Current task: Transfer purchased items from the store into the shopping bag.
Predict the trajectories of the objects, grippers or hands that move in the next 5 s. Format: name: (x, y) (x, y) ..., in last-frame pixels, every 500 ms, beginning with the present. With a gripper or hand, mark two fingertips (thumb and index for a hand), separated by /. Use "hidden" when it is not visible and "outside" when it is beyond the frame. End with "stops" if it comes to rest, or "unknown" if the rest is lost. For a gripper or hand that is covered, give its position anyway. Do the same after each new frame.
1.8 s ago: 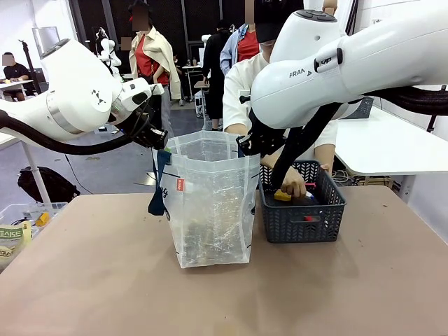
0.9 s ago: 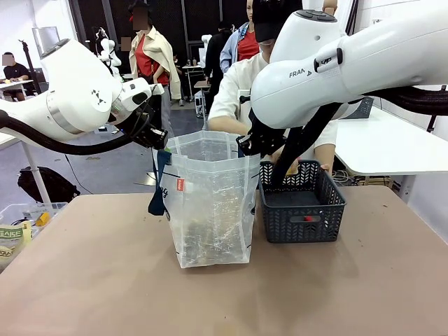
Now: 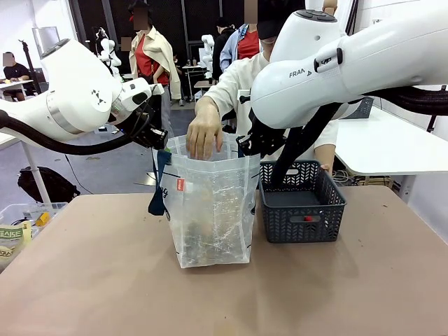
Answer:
dark gray plastic basket: (302, 202) (302, 202) (302, 202) (302, 202) (302, 202) (302, 202) (302, 202) (302, 202) (302, 202) (298, 197) (289, 188)
small yellow item: (205, 224) (206, 229) (207, 235) (207, 238) (207, 238) (207, 238) (207, 239) (206, 241) (206, 242) stops
small red and gray item: (308, 218) (307, 218) (307, 218) (307, 218) hidden (225, 140) hidden hidden hidden hidden hidden
hand on the left: (219, 150)/(209, 158) (256, 174)/(249, 182) (292, 199)/(289, 206) (307, 199)/(307, 205) (289, 162)/(293, 167) (244, 138)/(244, 144) (229, 142)/(225, 152) (243, 158)/(242, 175) (258, 174)/(258, 198) (255, 168)/(255, 192) (247, 161)/(248, 183)
hand on the right: (321, 167)/(331, 181) (321, 167)/(331, 181) (321, 167)/(331, 181) (321, 167)/(331, 181) (321, 167)/(331, 181) (321, 167)/(331, 181) (321, 167)/(331, 181) (321, 167)/(331, 181) (321, 167)/(331, 181) (320, 160)/(329, 174) (310, 152)/(320, 166)
robot's left gripper: (168, 154)/(167, 154) (168, 154)/(167, 154) (168, 154)/(167, 154) (168, 154)/(167, 154) (168, 154)/(167, 154) (168, 154)/(167, 154) (168, 154)/(167, 154) (168, 154)/(167, 154) (181, 151)/(176, 151) (190, 150)/(182, 154) (196, 147)/(190, 152)
robot's right gripper: (253, 166)/(252, 166) (253, 166)/(252, 166) (253, 166)/(252, 166) (253, 166)/(252, 166) (253, 166)/(252, 166) (253, 166)/(252, 166) (253, 166)/(252, 166) (253, 166)/(252, 166) (240, 165)/(239, 165) (230, 165)/(229, 166) (212, 169)/(211, 170)

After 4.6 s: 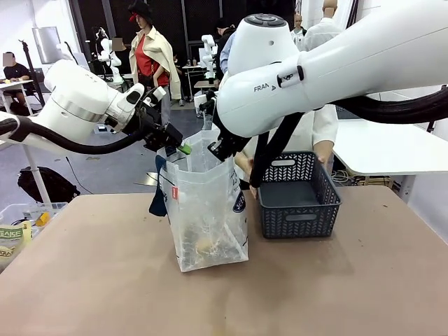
dark gray plastic basket: (298, 196) (287, 186) (276, 176) (283, 167) (314, 158) (355, 144) (369, 134) (375, 134) (377, 136) stops
hand on the left: (254, 167)/(255, 190) (245, 159)/(246, 181) (237, 152)/(237, 172) (243, 145)/(246, 163) (271, 138)/(280, 154) (312, 132)/(331, 142) (345, 126)/(361, 135) (362, 125)/(375, 136) (367, 128)/(376, 139) (367, 132)/(374, 142) (368, 136)/(372, 145)
hand on the right: (319, 159)/(329, 173) (308, 151)/(317, 164) (297, 142)/(305, 155) (290, 137)/(298, 150) outside outside outside outside outside outside (341, 127)/(349, 131)
robot's left gripper: (190, 152)/(182, 156) (197, 146)/(191, 151) (200, 147)/(196, 153) (203, 145)/(201, 151) (208, 147)/(205, 153) (209, 152)/(207, 154) stops
robot's right gripper: (227, 165)/(226, 166) (210, 170)/(209, 171) (205, 172)/(204, 173) (198, 177)/(197, 178) (193, 180)/(193, 181) (194, 179)/(193, 180) (195, 178)/(194, 179) (195, 173)/(192, 175) (208, 154)/(190, 165) (260, 111)/(225, 118) (379, 109)/(338, 103)

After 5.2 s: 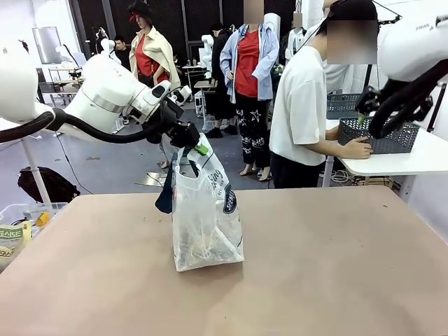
translucent shopping bag: (204, 207) (203, 204) (165, 178) (111, 177) (97, 188) (85, 197) stops
small yellow item: (201, 247) (199, 245) (162, 225) (124, 223) (105, 235) (90, 245) stops
gray perforated basket: (347, 106) (347, 106) (347, 106) (347, 106) (350, 104) (353, 105) (357, 116) (358, 123) stops
hand on the right: (341, 127)/(349, 131) (341, 127)/(349, 131) (346, 105)/(351, 108) (338, 99)/(339, 106) (340, 94)/(342, 102) (341, 92)/(345, 100) (344, 100)/(349, 108) (348, 108)/(356, 113) (347, 107)/(353, 113) (331, 131)/(334, 138) (331, 132)/(335, 139)
robot's left gripper: (207, 153)/(206, 153) (201, 150)/(201, 150) (167, 131)/(166, 131) (90, 121)/(90, 121) (61, 138)/(60, 139) (59, 126)/(52, 130) (90, 96)/(71, 103) (164, 128)/(137, 122) (179, 163)/(158, 151) (180, 154)/(158, 142) (180, 156)/(158, 144)
robot's right gripper: (400, 130)/(360, 122) (403, 147)/(363, 136) stops

